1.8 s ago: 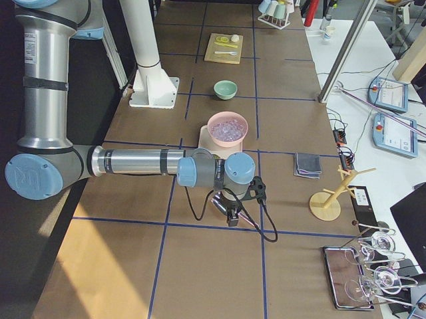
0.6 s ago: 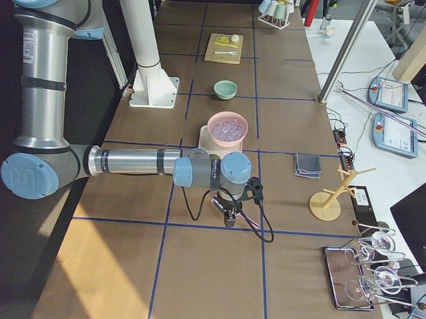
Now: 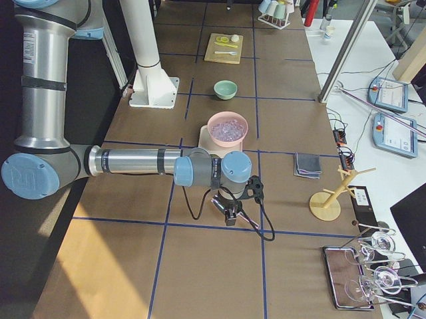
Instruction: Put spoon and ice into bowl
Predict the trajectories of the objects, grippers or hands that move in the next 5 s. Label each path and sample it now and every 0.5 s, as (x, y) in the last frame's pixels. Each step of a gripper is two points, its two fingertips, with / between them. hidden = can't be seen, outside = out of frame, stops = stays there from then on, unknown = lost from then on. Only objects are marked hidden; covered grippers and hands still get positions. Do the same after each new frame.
white plastic spoon: (226, 53) (226, 53) (226, 53) (226, 53) (226, 53) (226, 53) (226, 53) (226, 53) (226, 54) (226, 59) (225, 69)
robot's left gripper: (227, 12)/(226, 14) (231, 29)/(229, 34) (229, 45)/(226, 51) (229, 48)/(226, 55) (228, 49)/(226, 55) (226, 50)/(225, 56) (225, 52)/(223, 56) (224, 54)/(223, 56) (224, 54)/(224, 55) (224, 55)/(223, 56) (221, 68)/(221, 69)

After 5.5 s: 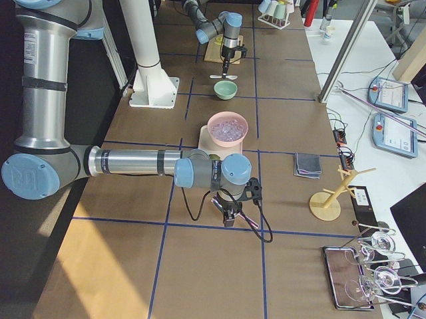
white plastic spoon: (224, 77) (223, 83) (221, 87) (219, 88) hidden hidden hidden hidden (219, 88) stops
clear ice cube: (227, 134) (227, 134) (227, 134) (227, 134) (227, 134) (227, 134) (227, 134) (227, 134) (227, 133) (227, 130) (226, 118)
robot's left gripper: (222, 78)/(222, 79) (223, 85)/(223, 86) (222, 86)/(221, 88) (222, 82)/(221, 87) (225, 65)/(224, 69) (228, 44)/(227, 47) (229, 38)/(227, 41) stops
robot's right gripper: (222, 198)/(226, 221) (222, 198)/(226, 220) (222, 198)/(226, 220) (223, 190)/(226, 212) (228, 145)/(229, 163) (231, 116)/(232, 131) (224, 119)/(227, 131) (223, 123)/(227, 135) (224, 127)/(226, 135) (224, 129)/(225, 132) (227, 107)/(228, 111)

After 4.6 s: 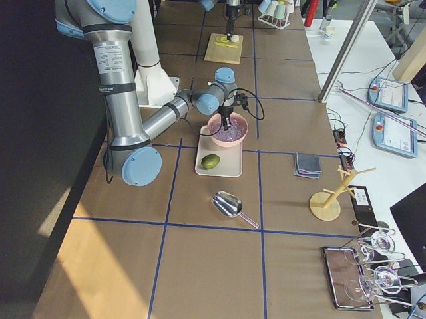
clear ice cube: (227, 129) (226, 114) (225, 99) (224, 88) (225, 91) (226, 92) (226, 92) hidden hidden (226, 92) (226, 92)
robot's left gripper: (229, 37)/(227, 40) (228, 36)/(226, 39) (228, 35)/(226, 39) (228, 35)/(226, 38) (228, 34)/(226, 38) (228, 34)/(226, 38) (228, 33)/(226, 37) (229, 24)/(225, 29) (234, 9)/(230, 14) outside/(232, 4) outside/(230, 3)
robot's right gripper: (224, 126)/(226, 130) (227, 100)/(227, 104) (225, 85)/(225, 89) (225, 84)/(224, 88) (225, 85)/(224, 89) (226, 83)/(225, 89) (228, 84)/(226, 96) (232, 111)/(230, 127) (226, 158)/(229, 176) (224, 193)/(229, 214) (221, 201)/(227, 223)

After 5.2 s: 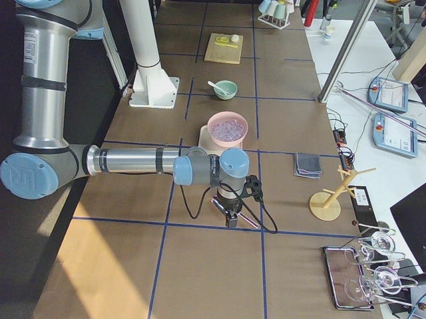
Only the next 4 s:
robot's right gripper: (223, 202)/(228, 224) (224, 202)/(229, 224) (224, 201)/(230, 222) (223, 201)/(229, 223) (223, 200)/(228, 222) (229, 197)/(234, 220) (231, 195)/(237, 218) (229, 193)/(235, 215) (223, 196)/(229, 219)

